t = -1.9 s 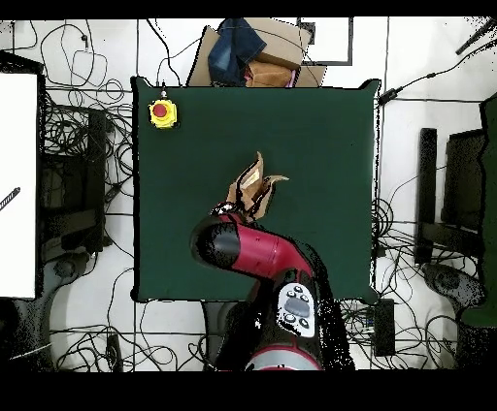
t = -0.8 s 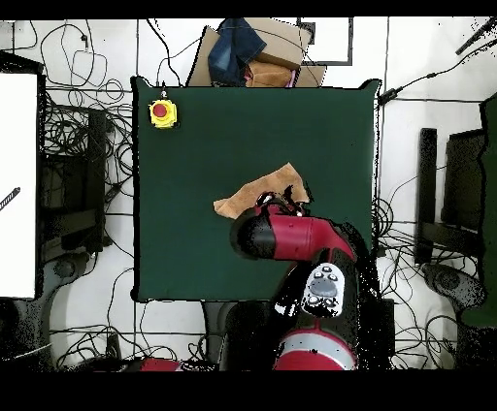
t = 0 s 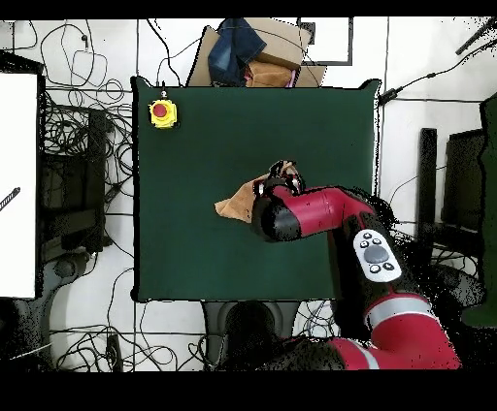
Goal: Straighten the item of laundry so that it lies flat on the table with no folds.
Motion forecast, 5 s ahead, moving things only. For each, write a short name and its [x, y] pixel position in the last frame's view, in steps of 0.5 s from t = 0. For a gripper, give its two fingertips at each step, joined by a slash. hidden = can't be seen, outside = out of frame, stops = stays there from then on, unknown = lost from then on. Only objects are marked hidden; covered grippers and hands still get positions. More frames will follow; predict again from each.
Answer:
gripper: [279, 174]/[279, 174] [261, 168]/[261, 168] [247, 168]/[250, 166] [242, 171]/[255, 164] [257, 175]/[270, 169] [279, 180]/[293, 177] [303, 182]/[319, 181] [311, 189]/[326, 189] [302, 177]/[316, 178] [297, 175]/[310, 179] [283, 193]/[295, 199]

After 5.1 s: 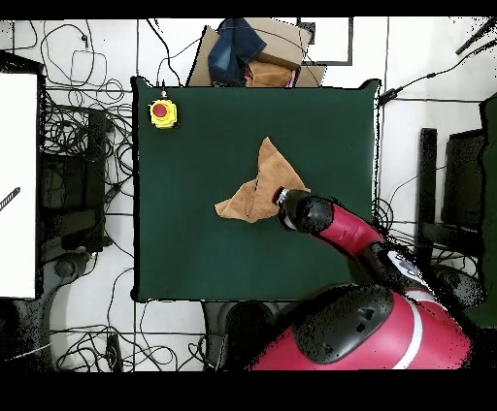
gripper: [280, 195]/[291, 201] [261, 205]/[273, 211] [265, 218]/[277, 223] [277, 218]/[289, 225] [283, 224]/[294, 230] [294, 220]/[305, 227] [304, 216]/[315, 223] [311, 207]/[322, 215] [312, 206]/[321, 214] [316, 200]/[325, 207] [323, 193]/[333, 201]

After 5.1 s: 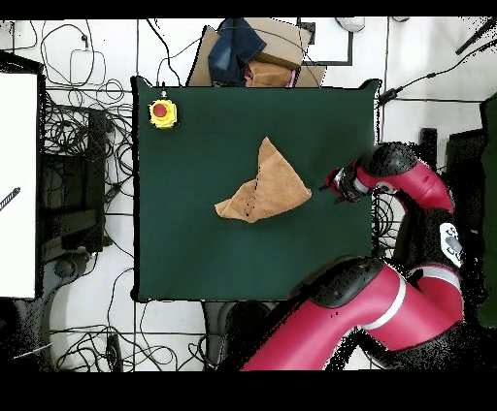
gripper: [327, 188]/[337, 196] [327, 178]/[337, 186] [317, 177]/[328, 185] [308, 179]/[318, 187] [302, 179]/[312, 186] [302, 179]/[312, 186] [302, 180]/[312, 188] [303, 186]/[313, 193] [302, 194]/[312, 200] [300, 197]/[311, 203] [306, 191]/[316, 197]

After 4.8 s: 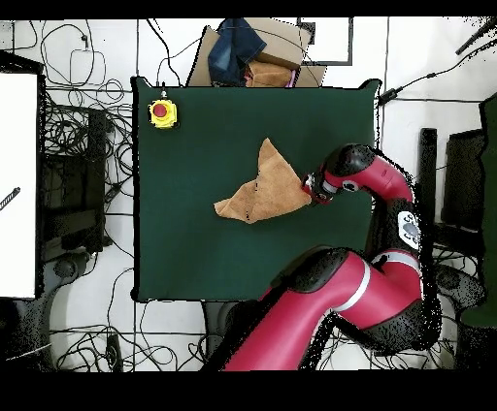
tan towel: [266, 190] [266, 189] [266, 189] [266, 189] [266, 191] [266, 192] [266, 192] [267, 193] [267, 193] [273, 195] [285, 202]
gripper: [301, 197]/[311, 203] [308, 189]/[318, 195] [314, 183]/[325, 189] [311, 187]/[322, 193] [304, 198]/[314, 204] [298, 206]/[309, 212] [298, 205]/[309, 211] [304, 208]/[304, 208] [304, 208]/[304, 208] [308, 214]/[308, 214] [319, 220]/[319, 220]

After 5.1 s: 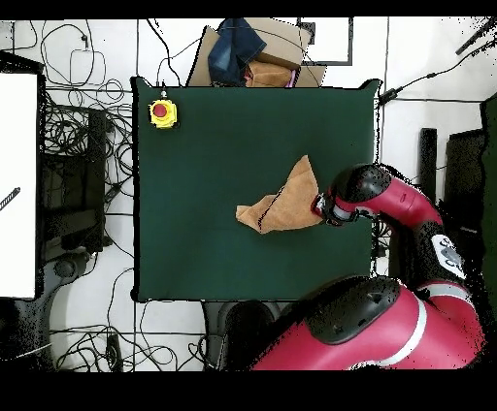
tan towel: [287, 203] [287, 212] [285, 232] [282, 241] [282, 240] [288, 233] [297, 227] [305, 225] [302, 225] [286, 216] [250, 203]
gripper: [319, 220]/[319, 220] [319, 225]/[319, 225] [307, 250]/[307, 250] [294, 265]/[294, 265] [295, 260]/[295, 260] [299, 253]/[299, 253] [313, 245]/[313, 245] [337, 238]/[337, 238] [328, 224]/[328, 224] [300, 212]/[300, 212] [241, 207]/[241, 207]

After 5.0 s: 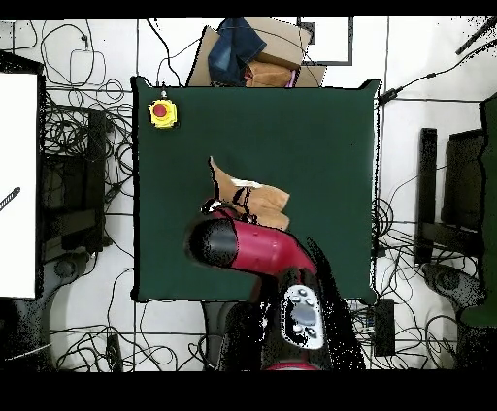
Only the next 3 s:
tan towel: [250, 203] [196, 208] [208, 211] [255, 210] [264, 209] stops
gripper: [225, 208]/[225, 208] [184, 223]/[184, 223] [263, 209]/[263, 209] [311, 202]/[311, 202] [297, 196]/[297, 196] [292, 195]/[292, 195] [292, 190]/[292, 190]

